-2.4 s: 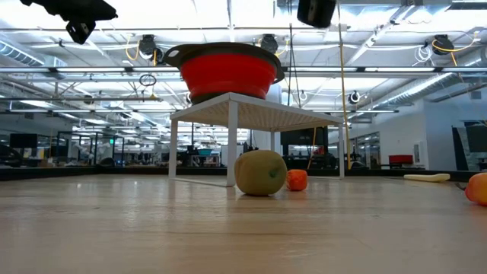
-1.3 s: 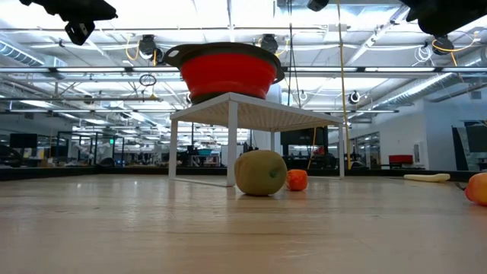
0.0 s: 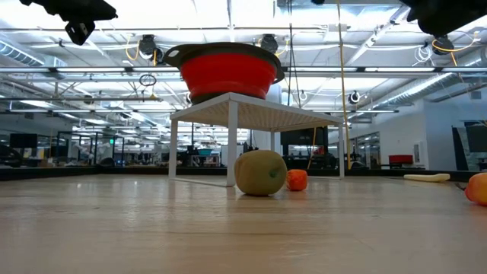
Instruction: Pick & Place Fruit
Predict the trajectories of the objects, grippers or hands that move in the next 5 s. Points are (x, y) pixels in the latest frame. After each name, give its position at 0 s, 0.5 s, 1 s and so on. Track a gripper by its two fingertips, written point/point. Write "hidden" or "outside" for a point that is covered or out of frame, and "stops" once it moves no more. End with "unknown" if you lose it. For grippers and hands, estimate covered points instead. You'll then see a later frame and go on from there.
brown kiwi: hidden (250, 1) (251, 6) (252, 16) (248, 25) (243, 34) (245, 38) hidden hidden hidden hidden
robot's right gripper: outside outside outside/(248, 8) (248, 17)/(253, 28) (248, 31)/(251, 41) (244, 39)/(247, 50) (247, 44)/(250, 55) (248, 46)/(251, 57) (249, 44)/(252, 56) outside/(265, 6) outside

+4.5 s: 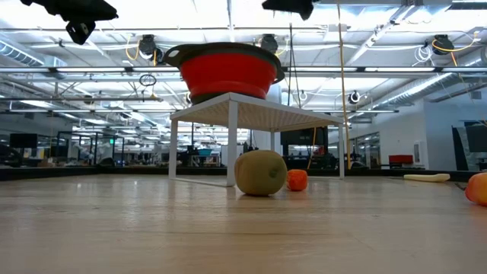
robot's left gripper: (117, 16)/(116, 13) (117, 16)/(116, 14) (127, 22)/(127, 20) (150, 14)/(150, 11) outside outside outside (261, 10)/(261, 10) (274, 46)/(274, 46) (278, 84)/(278, 84) (285, 112)/(285, 111)
robot's right gripper: outside/(265, 6) outside outside outside outside outside outside stops

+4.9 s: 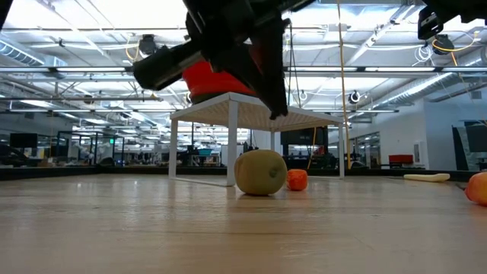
brown kiwi: (260, 173) (260, 173) (260, 173) (260, 173) (260, 173) (260, 173) (257, 172) (253, 172) (222, 89) hidden hidden
robot's left gripper: (285, 110)/(285, 110) (283, 112)/(291, 106) (267, 122)/(308, 95) (260, 129)/(313, 98) (234, 140)/(289, 115) (242, 181)/(297, 160) (226, 185)/(281, 168) (239, 181)/(268, 172) (205, 125)/(247, 110) outside outside

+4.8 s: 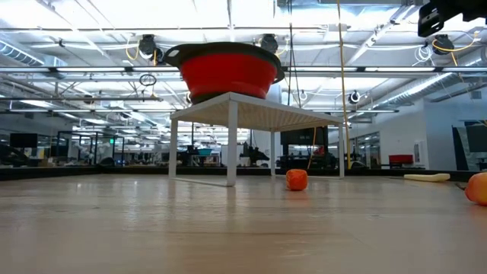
robot's right gripper: outside (424, 7)/(424, 7) (404, 34)/(404, 34) (387, 68)/(387, 68) (382, 74)/(382, 74) stops

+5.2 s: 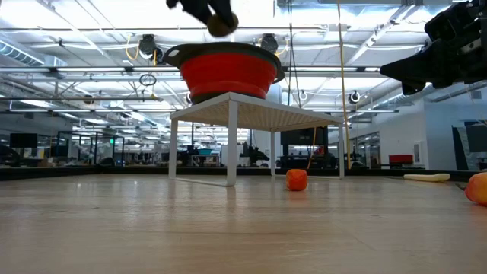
robot's left gripper: (218, 26)/(231, 23) (226, 53)/(236, 45) (229, 64)/(237, 57) (227, 76)/(236, 71) (227, 76)/(236, 70) (222, 69)/(236, 58) (213, 28)/(231, 6) outside outside outside outside
robot's right gripper: (382, 75)/(382, 75) (382, 75)/(382, 75) (382, 75)/(382, 75) (382, 75)/(382, 75) (382, 75)/(382, 75) (382, 75)/(382, 75) (381, 70)/(381, 70) (381, 67)/(381, 67) (381, 71)/(381, 71) (397, 61)/(397, 61) (408, 39)/(408, 39)

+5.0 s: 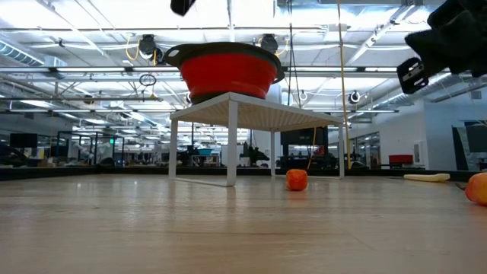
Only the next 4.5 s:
robot's left gripper: outside outside (217, 5)/(217, 5) outside (147, 11)/(146, 10) (141, 17)/(141, 17) (141, 15)/(141, 15) (142, 17)/(141, 14) (143, 9)/(142, 6) (144, 4)/(143, 1)
robot's right gripper: (408, 42)/(408, 42) outside outside outside outside outside/(451, 121) outside/(455, 150) outside/(455, 175) outside/(461, 187) outside/(478, 188)

